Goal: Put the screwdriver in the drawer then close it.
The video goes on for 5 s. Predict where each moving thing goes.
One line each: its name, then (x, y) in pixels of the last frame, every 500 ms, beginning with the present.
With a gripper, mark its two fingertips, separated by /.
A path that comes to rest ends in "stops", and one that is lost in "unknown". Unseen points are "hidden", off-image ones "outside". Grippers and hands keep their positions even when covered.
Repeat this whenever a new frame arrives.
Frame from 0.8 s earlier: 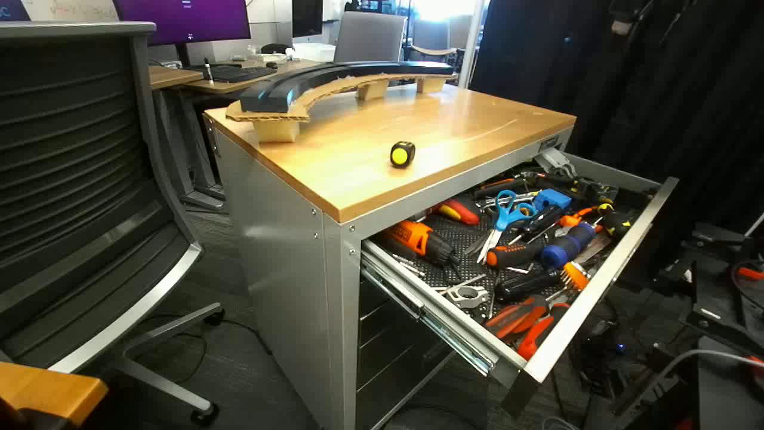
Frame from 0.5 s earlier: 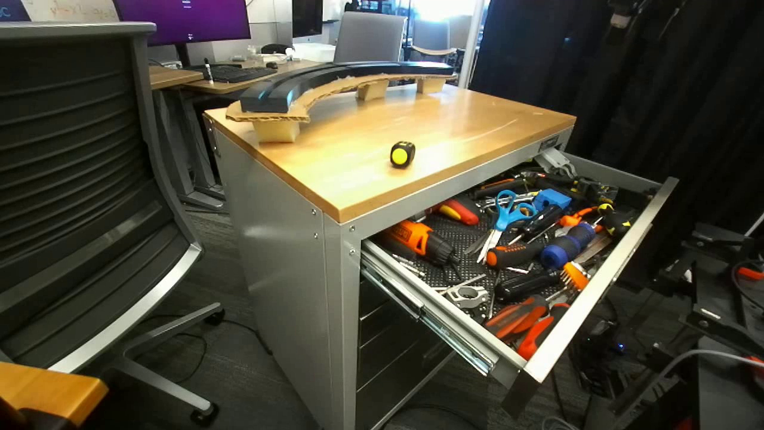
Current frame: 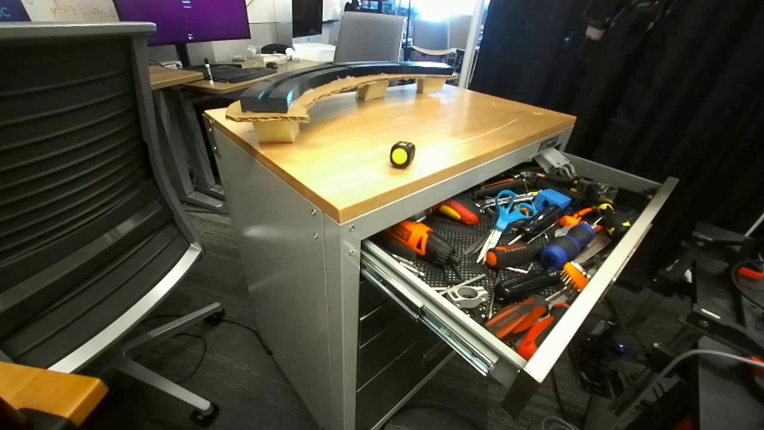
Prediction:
stubby black and yellow screwdriver: (403, 153) (403, 153) (395, 152) (388, 153) (393, 159) (451, 162) (479, 199) (476, 225) (476, 226) (475, 226) hidden
metal tool drawer with black front: (516, 256) (516, 256) (516, 256) (516, 256) (516, 256) (516, 256) (516, 256) (516, 256) (516, 256) (514, 255) (493, 246)
gripper: (622, 50)/(586, 59) (513, 129)/(475, 131) (425, 142)/(381, 144) (380, 146)/(327, 152) (395, 159)/(364, 167) (450, 152)/(422, 163) (498, 186)/(464, 203) (524, 192)/(481, 219) (639, 212)/(581, 240) (699, 265)/(657, 287) (628, 270)/(621, 277)

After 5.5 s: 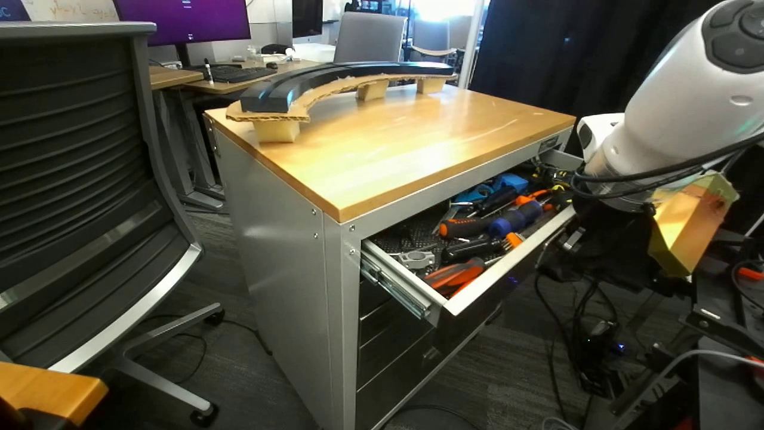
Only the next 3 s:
metal tool drawer with black front: (466, 234) (433, 217) (417, 208) (411, 205) stops
gripper: (562, 247)/(562, 248) (507, 230)/(506, 230) (480, 219)/(479, 220) (465, 212)/(465, 213) (474, 208)/(468, 219) (490, 174)/(460, 203) (465, 108)/(414, 135)

